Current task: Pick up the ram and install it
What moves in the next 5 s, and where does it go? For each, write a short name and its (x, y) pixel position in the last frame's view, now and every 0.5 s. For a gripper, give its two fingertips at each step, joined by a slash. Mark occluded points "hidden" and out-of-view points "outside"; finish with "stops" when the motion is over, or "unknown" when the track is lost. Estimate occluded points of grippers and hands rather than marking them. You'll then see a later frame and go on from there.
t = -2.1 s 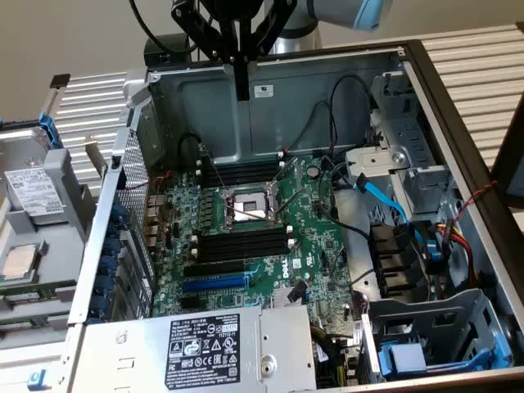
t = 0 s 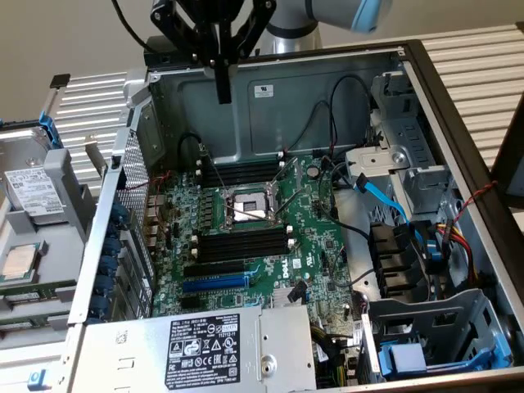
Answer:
black two-finger robot gripper: (225, 104)/(225, 102) (207, 107)/(208, 105) (190, 110)/(190, 108) (172, 113)/(173, 111) (154, 116)/(155, 114) (137, 119)/(138, 117) (120, 122)/(121, 120) (101, 126)/(103, 124) (83, 131)/(85, 129) (66, 135)/(67, 133) (48, 140)/(50, 138)

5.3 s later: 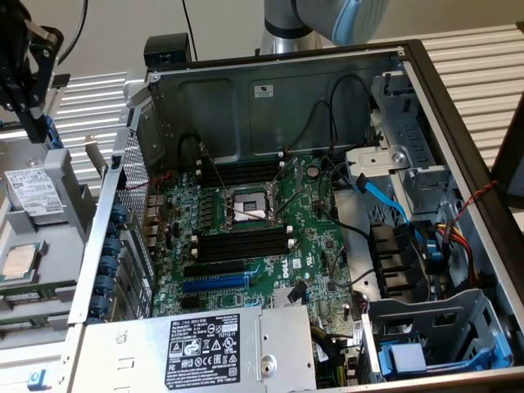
black two-finger robot gripper: (38, 143)/(39, 141) (24, 147)/(26, 144) (11, 150)/(14, 148) (3, 153)/(5, 150) outside outside outside outside outside outside outside

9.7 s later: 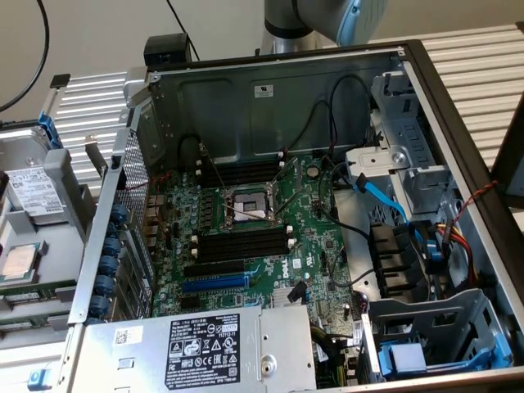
black two-finger robot gripper: outside (0, 270)/(1, 267) (1, 276)/(3, 273) (2, 278)/(5, 276) (2, 280)/(6, 277) (3, 281)/(6, 279) (4, 283)/(7, 280) (5, 285)/(8, 282) (5, 287)/(9, 284) (6, 289)/(10, 285) (8, 290)/(11, 287)

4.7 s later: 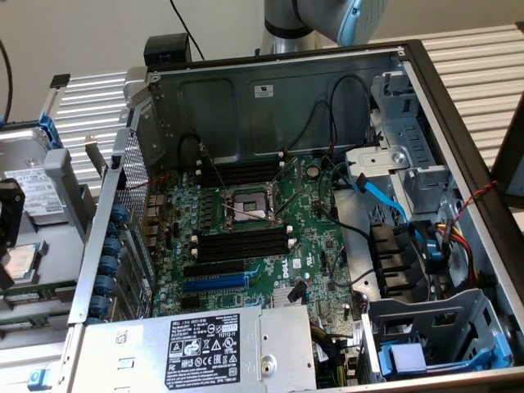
black two-finger robot gripper: (7, 289)/(11, 286) (8, 291)/(12, 287) (9, 292)/(13, 289) (10, 294)/(14, 290) (11, 295)/(15, 291) (12, 296)/(15, 292) (13, 298)/(16, 293) (14, 299)/(17, 294) (15, 301)/(18, 296) stops

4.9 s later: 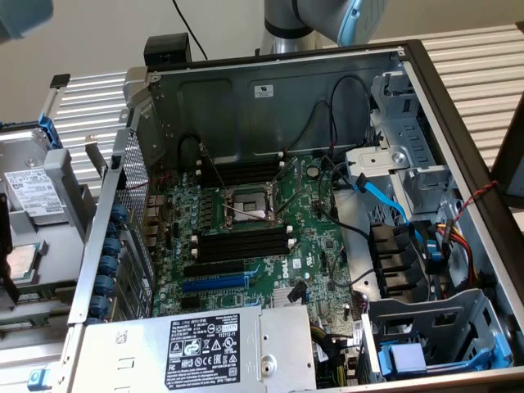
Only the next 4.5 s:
black two-finger robot gripper: (16, 303)/(19, 297) (17, 303)/(19, 298) (17, 304)/(20, 298) (17, 304)/(20, 298) (17, 304)/(20, 298) (16, 306)/(20, 296) (15, 312)/(22, 292) (15, 313)/(23, 293) (19, 316)/(26, 297) (23, 320)/(29, 300)

